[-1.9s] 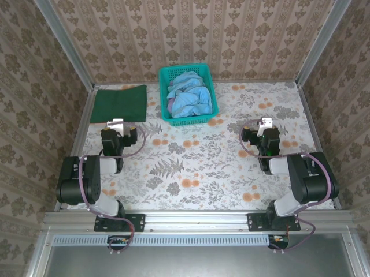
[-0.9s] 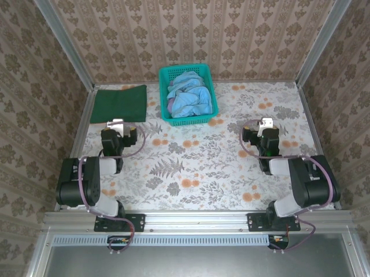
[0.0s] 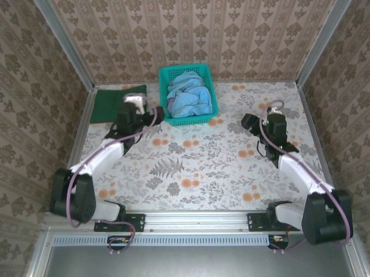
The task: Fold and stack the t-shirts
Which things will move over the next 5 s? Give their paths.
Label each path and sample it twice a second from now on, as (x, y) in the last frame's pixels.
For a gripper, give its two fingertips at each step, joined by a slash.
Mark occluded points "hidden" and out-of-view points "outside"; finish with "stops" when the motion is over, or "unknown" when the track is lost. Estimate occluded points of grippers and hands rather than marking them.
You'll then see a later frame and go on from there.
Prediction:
light blue t-shirt: (190, 96) (190, 96) (191, 95) (193, 86) (154, 90) (148, 97) (152, 105) (156, 111) (159, 115) (160, 117) (160, 118)
teal plastic basket: (188, 94) (188, 94) (188, 94) (188, 94) (187, 94) (206, 95) (231, 97) (257, 99) (272, 100) (276, 100) (282, 100)
purple t-shirt: (187, 100) (187, 100) (187, 100) (187, 100) (187, 99) (206, 100) (229, 101) (254, 103) (270, 104) (273, 104) (278, 103)
robot's left gripper: (143, 111)/(160, 109) (181, 105)/(195, 106) (195, 108)/(196, 108) (193, 79)/(193, 79) (119, 30)/(120, 30) (94, 45)/(95, 45) (121, 55)/(121, 55) (152, 72)/(153, 72) (156, 76)/(157, 76) (156, 78)/(156, 78) (158, 81)/(158, 81)
robot's right gripper: (246, 117)/(260, 124) (231, 130)/(243, 135) (229, 133)/(241, 136) (228, 131)/(241, 135) (209, 113)/(222, 116) (216, 110)/(219, 111) (243, 112)/(245, 113) (280, 125)/(282, 126) (284, 116)/(297, 124) (237, 113)/(252, 116) (247, 116)/(251, 115)

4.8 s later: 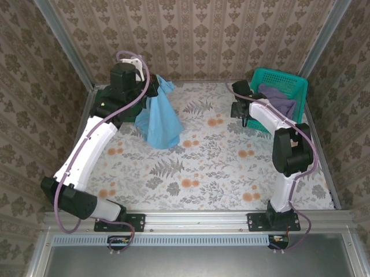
light blue t-shirt: (160, 118) (160, 119) (160, 119) (161, 119) (165, 119) (181, 126) (190, 131) (192, 131) (201, 134) (209, 136) (208, 136)
teal plastic basket: (276, 100) (288, 99) (292, 96) (294, 95) stops
purple t-shirt: (274, 104) (283, 102) (287, 100) (289, 99) stops
robot's left gripper: (155, 79)/(155, 79) (159, 81)/(160, 81) (160, 81)/(160, 81) (160, 79)/(161, 79) (171, 82)/(171, 82) (206, 90)/(215, 90) (172, 113)/(187, 111) (146, 150)/(156, 143) (156, 146)/(166, 137) (165, 141)/(176, 134) (169, 133)/(170, 133)
robot's right gripper: (237, 113)/(249, 114) (258, 118)/(260, 118) (267, 114)/(270, 114) (267, 112)/(273, 110) (269, 110)/(281, 108) (251, 110)/(266, 112) (229, 137)/(240, 139) (196, 142)/(206, 141) (202, 146)/(204, 146) (235, 156)/(236, 157) (242, 172)/(243, 173)

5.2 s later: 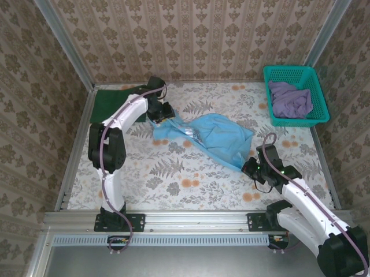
robot's left gripper: (166, 120)/(172, 118) (155, 135)/(163, 131) (151, 146)/(157, 141) (151, 148)/(158, 143) (148, 151)/(155, 147) (149, 151)/(153, 149) (150, 151)/(154, 149) (152, 146)/(157, 144) (152, 148)/(156, 146) stops
robot's right gripper: (244, 168)/(244, 169) (245, 171)/(246, 171) (245, 171)/(246, 172) (244, 171)/(246, 172) (244, 172)/(247, 175) (245, 172)/(250, 176) (245, 169)/(251, 173) (245, 170)/(251, 174) (245, 171)/(250, 175) (245, 169)/(251, 173) (245, 158)/(253, 162)

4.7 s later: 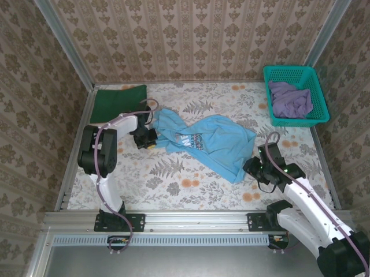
light blue t-shirt: (210, 143) (209, 143) (206, 140) (195, 133) (193, 142) (195, 154) (195, 154) (195, 151) (195, 145) (195, 139) (195, 140)
robot's left gripper: (152, 147)/(153, 147) (153, 147)/(153, 147) (151, 145)/(151, 145) (135, 104)/(135, 104) (127, 159)/(127, 159) (127, 158)/(127, 158) (130, 156)/(130, 156) (133, 155)/(133, 155) (133, 155)/(133, 155) (138, 119)/(138, 119) (145, 119)/(145, 119)
robot's right gripper: (246, 167)/(252, 171) (244, 156)/(251, 160) (241, 158)/(241, 158) (258, 104)/(258, 104) (252, 177)/(255, 180) (249, 184)/(255, 188) (249, 189)/(255, 194) (251, 191)/(255, 197) (254, 195)/(254, 196) (245, 152)/(245, 153) (250, 142)/(251, 142)

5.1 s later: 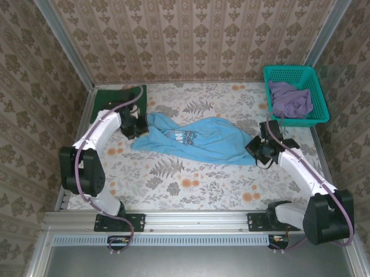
light blue t-shirt: (195, 141) (196, 112) (190, 120) (190, 140) (192, 150) (193, 152) (194, 149) (198, 140) (201, 133) stops
robot's left gripper: (146, 133)/(146, 133) (151, 63)/(151, 63) (123, 68)/(123, 68) (135, 165)/(135, 165) (107, 151)/(123, 141) (147, 134)/(157, 130) (154, 131)/(163, 128) (159, 117)/(169, 112) (143, 115)/(156, 108) (136, 160)/(143, 154) (137, 165)/(142, 160)
robot's right gripper: (250, 151)/(250, 151) (255, 68)/(256, 69) (273, 73)/(273, 73) (253, 161)/(253, 162) (255, 162)/(262, 170) (238, 142)/(246, 146) (232, 129)/(239, 132) (232, 105)/(240, 109) (241, 101)/(255, 107) (256, 159)/(264, 167) (254, 161)/(262, 168)

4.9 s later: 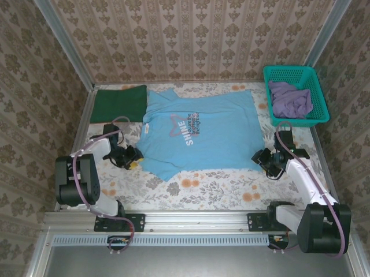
robot's left gripper: (137, 165)/(142, 160) (140, 162)/(142, 160) (142, 162)/(143, 161) (143, 164)/(143, 164) (146, 176)/(146, 176) (149, 200)/(149, 200) (151, 167)/(151, 167) (149, 137)/(149, 137) (145, 131)/(153, 124) (156, 149)/(161, 146) (152, 164)/(158, 162)
robot's right gripper: (254, 161)/(262, 168) (256, 161)/(264, 169) (268, 167)/(274, 175) (264, 167)/(268, 172) (266, 168)/(267, 169) (269, 168)/(269, 169) (268, 154)/(268, 154) (264, 136)/(264, 136) (261, 126)/(269, 132) (252, 138)/(256, 141) (247, 149)/(252, 151)

